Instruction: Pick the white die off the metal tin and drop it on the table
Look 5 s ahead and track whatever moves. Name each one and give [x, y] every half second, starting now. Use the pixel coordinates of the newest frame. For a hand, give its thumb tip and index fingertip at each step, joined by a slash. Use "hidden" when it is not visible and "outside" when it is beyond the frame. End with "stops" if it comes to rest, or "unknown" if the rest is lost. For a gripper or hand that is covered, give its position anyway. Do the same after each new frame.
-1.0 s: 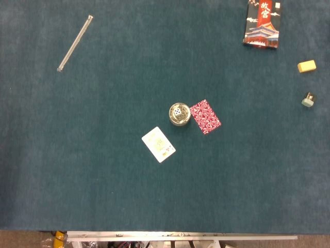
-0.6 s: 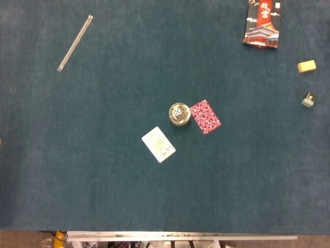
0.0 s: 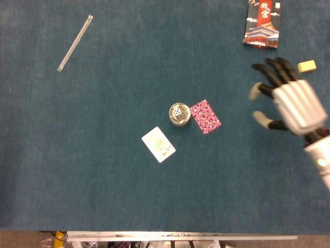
white die: [177, 112] [177, 112] [177, 112] [177, 112] [178, 112] [180, 111] [187, 106] [219, 104] [188, 105] [129, 133] [100, 139]
robot hand: [255, 114]/[252, 98] [211, 118]/[207, 101] [185, 122]/[179, 106] [180, 119]/[174, 104] [179, 116]/[175, 105] [181, 115]/[178, 106] [189, 111]/[186, 102] [220, 108]/[219, 99] [202, 102]/[199, 85] [211, 96]/[204, 51] [260, 96]/[259, 49]

